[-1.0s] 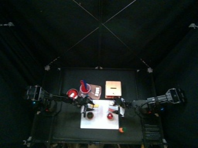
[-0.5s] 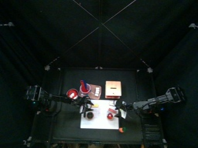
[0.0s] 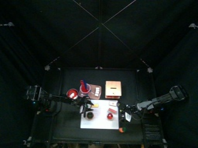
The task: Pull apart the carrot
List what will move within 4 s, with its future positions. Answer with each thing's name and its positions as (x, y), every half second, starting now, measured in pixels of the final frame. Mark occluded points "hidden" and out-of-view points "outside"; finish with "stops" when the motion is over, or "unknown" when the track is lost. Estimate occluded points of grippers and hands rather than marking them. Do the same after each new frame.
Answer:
orange toy carrot with green top: (122, 130) (122, 130) (122, 130) (122, 130) (121, 128) (117, 123) (111, 117) (108, 113) (107, 110)
robot's left gripper: (92, 107) (92, 108) (92, 110) (92, 110) (92, 110) (92, 110) (94, 111) (97, 112) (100, 112)
robot's right gripper: (121, 117) (123, 124) (125, 128) (125, 129) (124, 128) (121, 124) (115, 115) (113, 112) (112, 109)

